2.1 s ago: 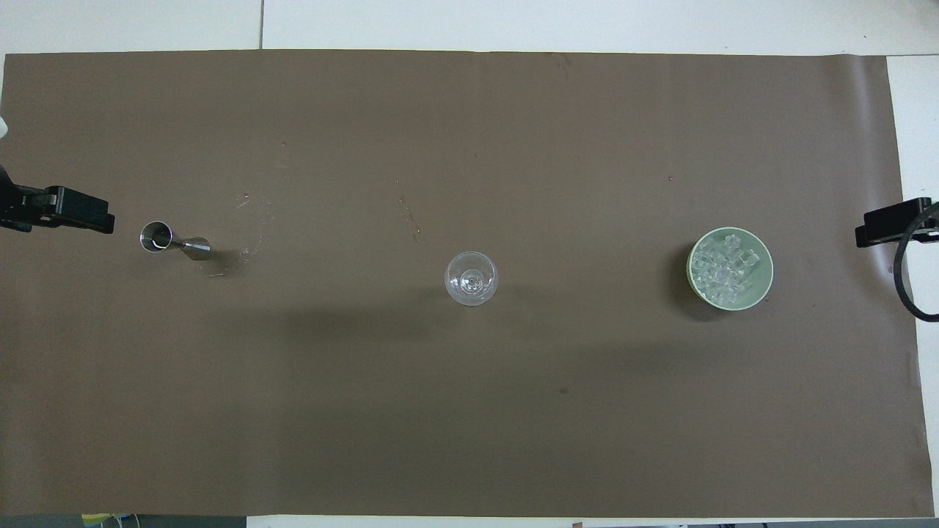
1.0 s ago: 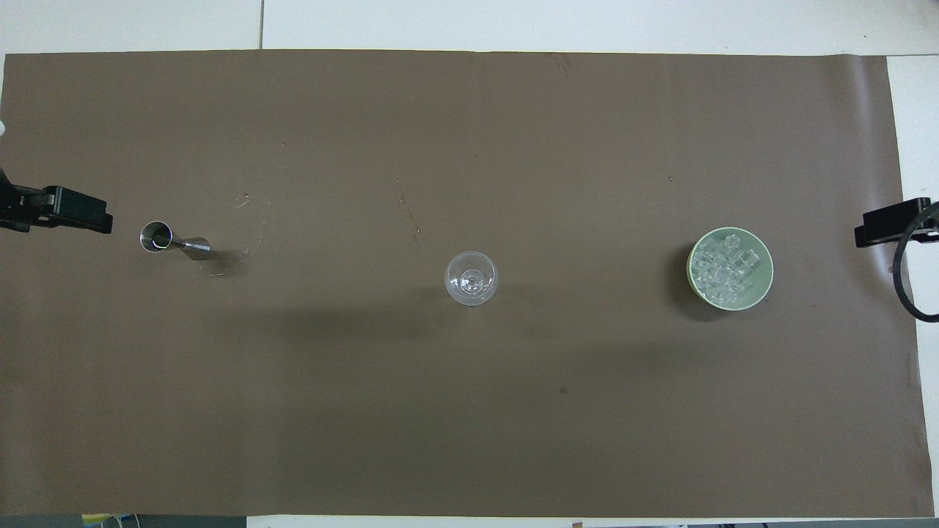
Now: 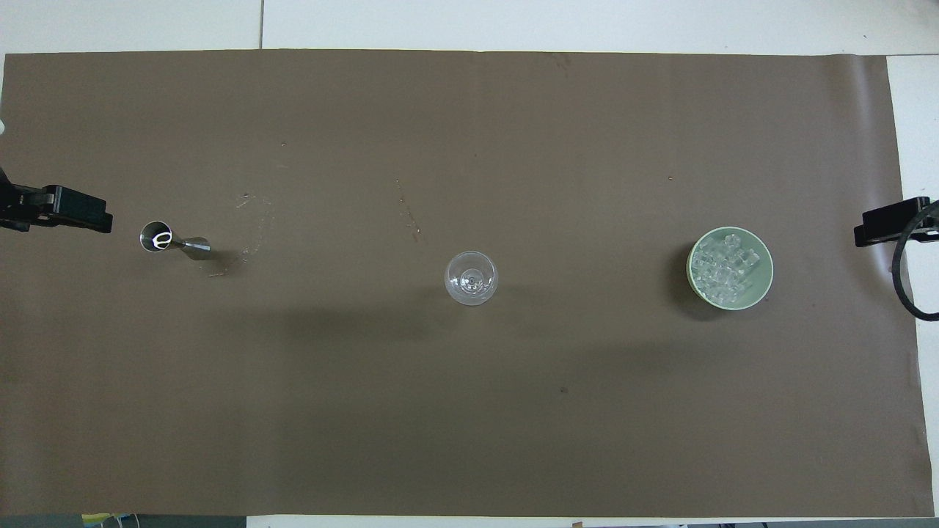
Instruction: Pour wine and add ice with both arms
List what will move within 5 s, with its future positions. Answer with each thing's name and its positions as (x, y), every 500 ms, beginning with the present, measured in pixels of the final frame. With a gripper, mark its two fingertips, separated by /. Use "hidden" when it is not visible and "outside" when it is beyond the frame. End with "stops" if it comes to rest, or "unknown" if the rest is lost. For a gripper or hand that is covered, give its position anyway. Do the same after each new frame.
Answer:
robot's left gripper: (104, 224)/(27, 224) (104, 224)/(27, 224) (104, 224)/(27, 224) (104, 224)/(27, 224) (105, 223)/(29, 224) (115, 194)/(48, 211) (113, 170)/(77, 221) (103, 181)/(91, 235) (129, 225)/(131, 277) (154, 236)/(165, 286) (157, 230)/(176, 276)

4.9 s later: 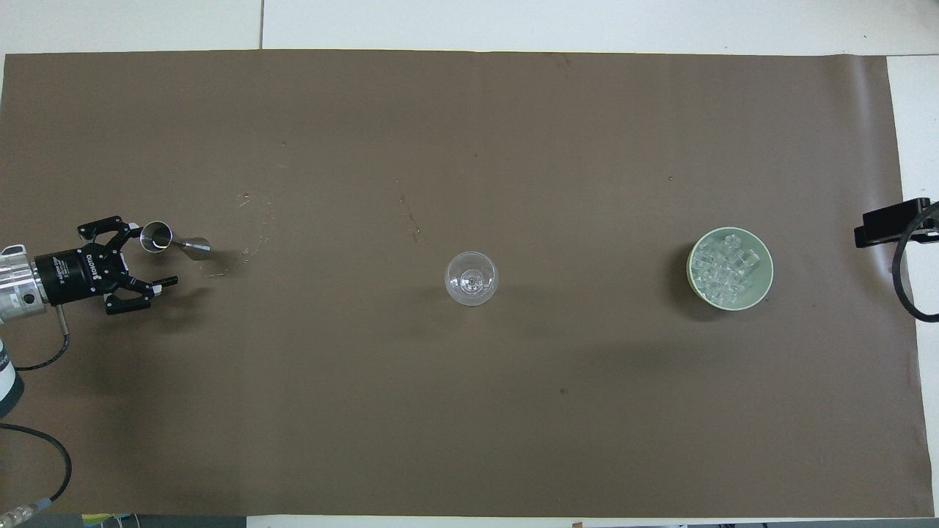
steel jigger: (173, 241) (173, 241) (173, 241) (172, 238) (176, 233) (188, 229) (272, 220) (398, 251) (427, 269) stops
robot's left gripper: (156, 229)/(174, 275) (172, 219)/(194, 264) (172, 221)/(193, 262) (177, 230)/(183, 241) (168, 226)/(174, 238) (203, 220)/(208, 234) (290, 212)/(295, 227) (398, 246)/(401, 262) (418, 259)/(418, 275) (418, 254)/(417, 269) (413, 249)/(411, 264)

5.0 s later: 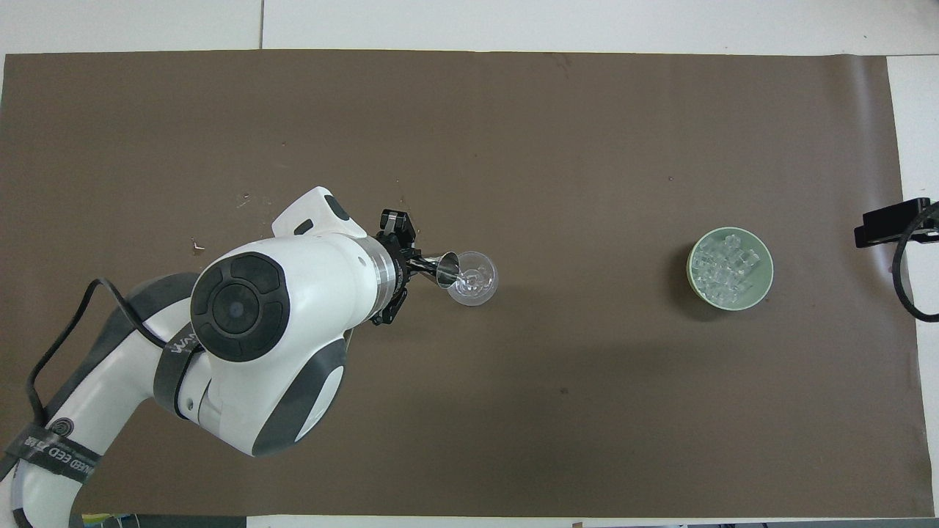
steel jigger: (431, 267) (428, 263) (426, 257) (428, 249) (424, 237) (429, 251) (425, 250) (424, 255) (348, 196) (204, 167) (150, 179)
robot's left gripper: (413, 249)/(411, 264) (412, 246)/(409, 261) (410, 239)/(406, 254) (417, 229)/(411, 243) (420, 227)/(413, 240) (428, 241)/(419, 254) (424, 242)/(417, 255) (411, 239)/(407, 254) (334, 188)/(336, 204) (210, 166)/(215, 180) (149, 173)/(156, 182)
robot's right gripper: outside/(863, 237) outside/(863, 237) outside/(863, 237) outside/(863, 237) outside/(863, 237) outside/(866, 237) outside/(861, 248) (852, 263)/(785, 263) (773, 264)/(718, 269) (747, 269)/(708, 274) (742, 270)/(711, 275)

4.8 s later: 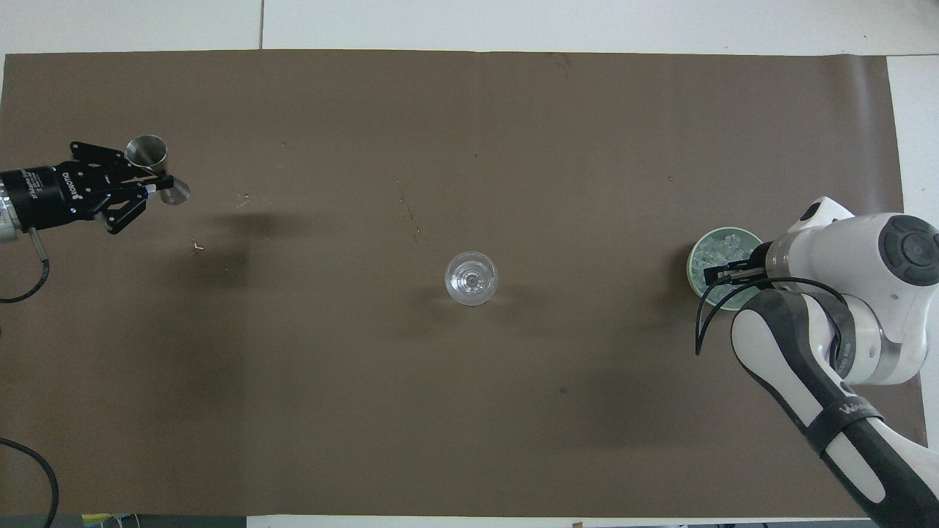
steel jigger: (155, 166) (147, 196) (163, 217) (171, 226) (172, 233) stops
clear ice cube: (713, 276) (713, 276) (713, 276) (713, 276) (713, 276) (719, 268) (722, 240) (664, 221) (540, 245) (476, 271) hidden
robot's left gripper: (164, 165)/(171, 177) (155, 193)/(163, 202) (169, 215)/(177, 223) (175, 222)/(183, 230) (176, 225)/(185, 234) (151, 208)/(188, 244) (159, 234)/(182, 284) (129, 226)/(144, 281) (96, 217)/(93, 276) (54, 163)/(33, 228) (131, 161)/(77, 207)
robot's right gripper: (746, 270)/(708, 275) (740, 270)/(712, 274) (740, 270)/(712, 274) (738, 269)/(713, 273) (732, 270)/(718, 272) (734, 261)/(720, 264) (741, 233)/(726, 236) (681, 208)/(663, 209) (550, 223)/(531, 223) (486, 252)/(468, 253) (484, 264)/(467, 265)

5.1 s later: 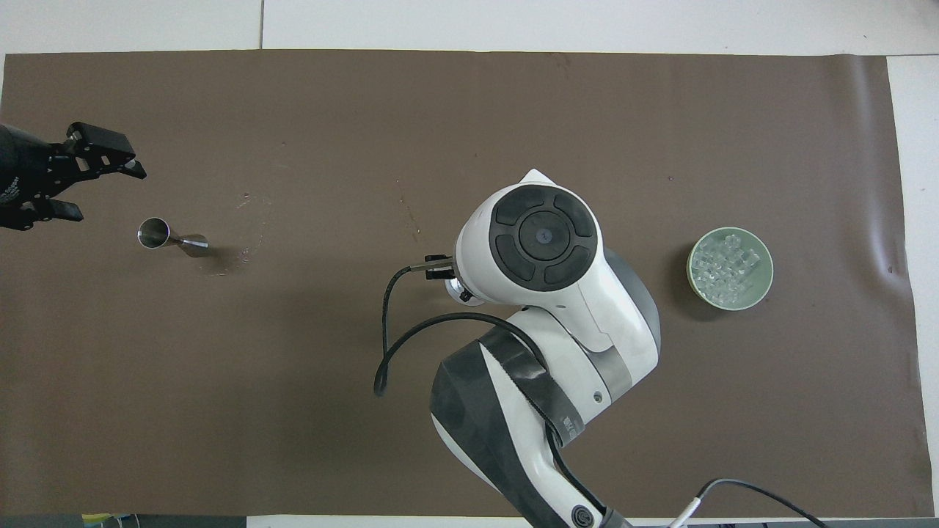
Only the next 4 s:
robot's left gripper: (135, 169)/(77, 210) (111, 219)/(38, 233) (78, 238)/outside (89, 245)/(10, 251) (88, 240)/(8, 243) stops
robot's right gripper: (483, 266)/(466, 267) (490, 267)/(459, 268) (508, 248)/(474, 250) (655, 207)/(590, 197) (819, 208)/(739, 196) (933, 240)/(847, 230) outside/(873, 244) stops

